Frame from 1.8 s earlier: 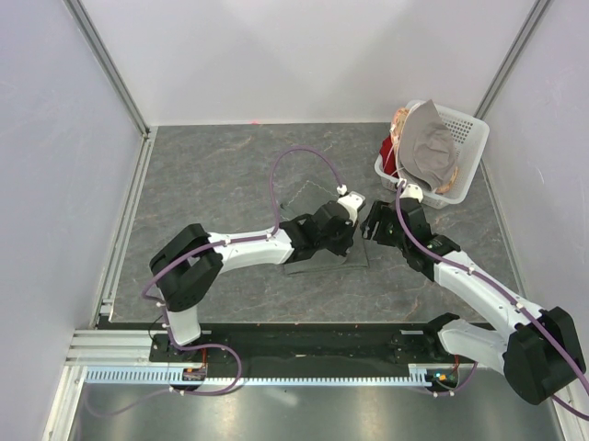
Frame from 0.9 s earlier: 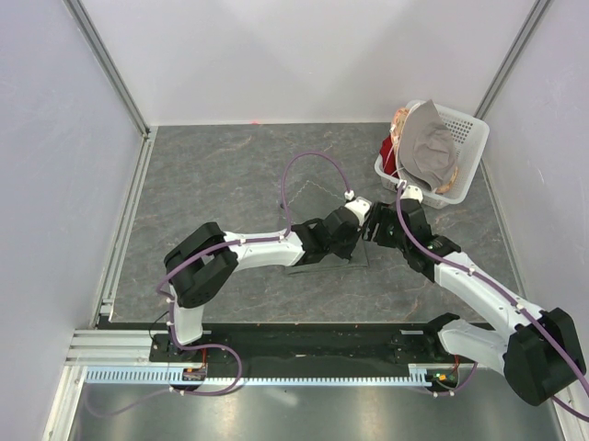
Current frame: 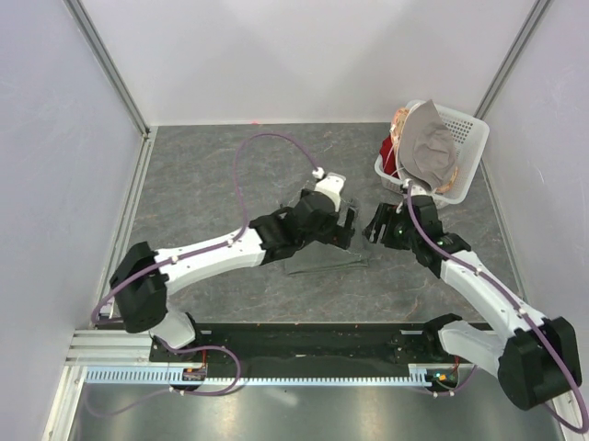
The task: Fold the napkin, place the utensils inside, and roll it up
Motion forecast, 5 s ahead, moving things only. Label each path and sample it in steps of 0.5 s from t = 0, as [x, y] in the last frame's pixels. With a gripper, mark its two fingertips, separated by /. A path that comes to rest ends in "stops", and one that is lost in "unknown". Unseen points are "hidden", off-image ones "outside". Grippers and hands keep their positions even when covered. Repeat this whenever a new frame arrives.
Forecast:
robot's left gripper: [323, 218]/[353, 230] [263, 248]/[291, 246] [264, 269]/[290, 263] [271, 273]/[291, 264] [282, 271]/[294, 262] [289, 270]/[295, 265] [295, 267]/[295, 267] [288, 270]/[288, 270] [285, 270]/[285, 270] [282, 270]/[282, 270] [277, 269]/[277, 269]
robot's right gripper: [364, 232]/[383, 236] [357, 254]/[375, 258] [358, 257]/[371, 260] [362, 260]/[367, 261] [362, 260]/[367, 261] [362, 260]/[367, 261] [364, 257]/[373, 259] [320, 257]/[338, 244] [283, 286]/[296, 265] [290, 284]/[301, 266] [306, 275]/[315, 265]

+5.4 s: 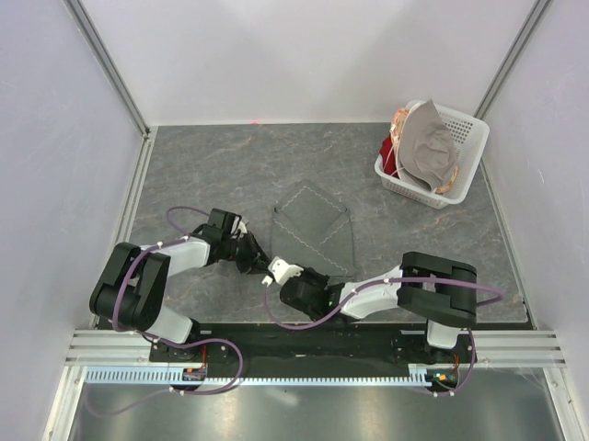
grey-green napkin: [312, 234] [307, 237] [302, 242] stops
robot's left gripper: [276, 268]/[277, 268] [258, 266]/[275, 253] [238, 264]/[257, 256] [242, 256]/[261, 253] [250, 266]/[269, 264] [253, 268]/[271, 267] [259, 271]/[269, 270] [265, 266]/[265, 266] [264, 264]/[264, 264] stops
robot's right gripper: [308, 269]/[309, 268] [300, 267]/[300, 267] [292, 276]/[292, 276] [293, 280]/[293, 280] [295, 280]/[295, 280] [296, 279]/[296, 279] [296, 279]/[296, 279] [296, 277]/[296, 277] [298, 273]/[310, 260] [290, 287]/[302, 264] [293, 281]/[302, 263]

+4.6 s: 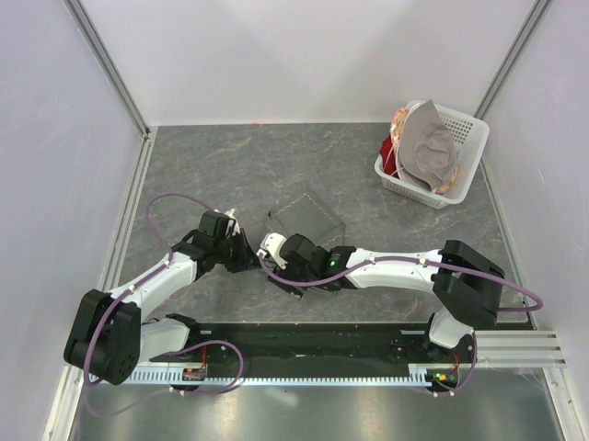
grey-green napkin: [304, 243] [303, 243] [299, 246] [298, 250] stops
robot's left gripper: [262, 264]/[262, 264] [260, 263]/[260, 263] [254, 261]/[262, 257] [238, 261]/[255, 255] [242, 265]/[258, 260] [246, 268]/[260, 264] [254, 264]/[259, 263] stops
robot's right gripper: [288, 285]/[300, 263] [293, 279]/[301, 265] [291, 276]/[291, 276] [289, 280]/[289, 280] [291, 284]/[291, 284] [292, 285]/[292, 285] [293, 285]/[293, 285] [292, 282]/[294, 281] [300, 265]/[311, 251] [308, 293]/[321, 272] [314, 298]/[323, 283]

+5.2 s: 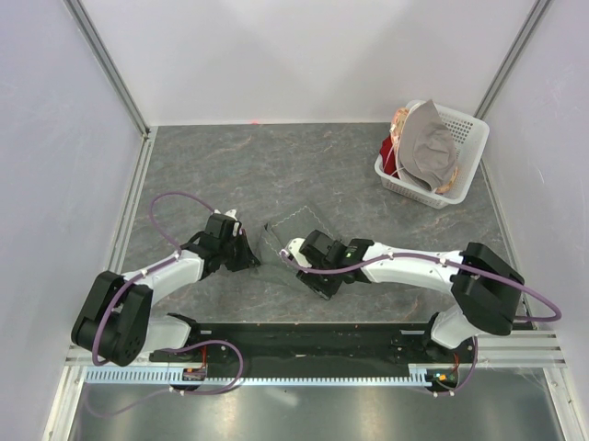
robot's right gripper: [317, 295]/[321, 289] [320, 290]/[320, 290] [318, 289]/[321, 288] [317, 268]/[326, 260] [312, 297]/[321, 288] [315, 283]/[324, 275] [314, 275]/[323, 267] [315, 272]/[324, 265] [287, 276]/[295, 257] [283, 280]/[287, 261] [285, 276]/[288, 264]

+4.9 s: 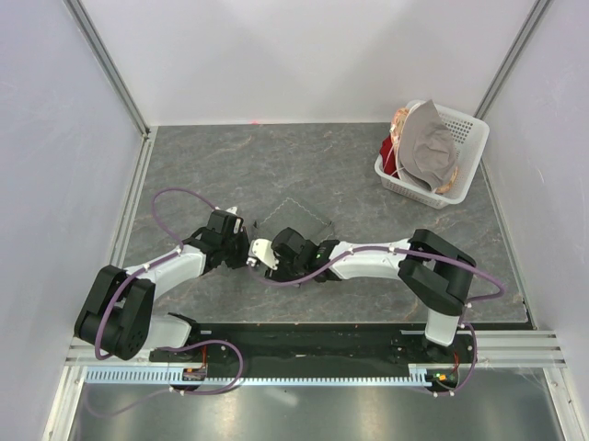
grey-green napkin: [294, 242] [294, 246] [295, 253] [297, 265] stops
robot's left gripper: [257, 260]/[257, 260] [249, 258]/[254, 256] [233, 263]/[250, 258] [243, 270]/[260, 266] [247, 274]/[261, 271] [256, 272]/[257, 272] [256, 271]/[256, 271] [256, 271]/[256, 271] [256, 271]/[256, 271] [256, 271]/[256, 271] [240, 263]/[255, 258]
robot's right gripper: [286, 277]/[289, 262] [283, 272]/[284, 267] [283, 281]/[284, 278] [285, 289]/[286, 288] [285, 287]/[286, 287] [284, 284]/[286, 285] [285, 265]/[291, 258] [287, 292]/[294, 270] [289, 295]/[295, 274] [290, 288]/[293, 277] [288, 285]/[289, 281]

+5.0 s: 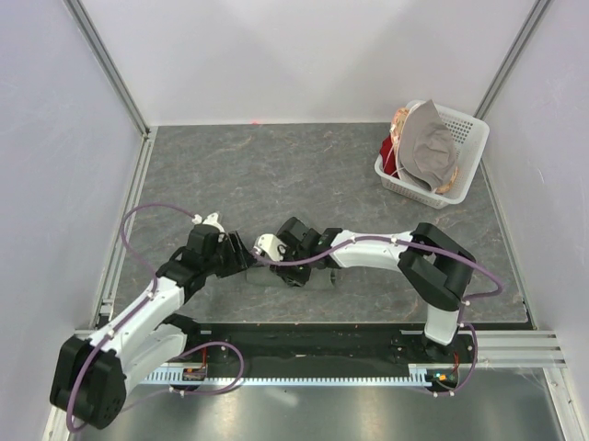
robot's left gripper: [240, 264]/[255, 259] [241, 268]/[256, 264] [250, 269]/[259, 266] [257, 269]/[257, 269] stops
robot's right gripper: [288, 285]/[289, 280] [290, 286]/[291, 284] [293, 287]/[293, 286] [292, 287]/[295, 283] [306, 276]/[319, 260] [310, 287]/[323, 268] [315, 291]/[325, 278] [316, 295]/[328, 283] [310, 288]/[326, 269] [294, 291]/[306, 271] [294, 293]/[299, 281]

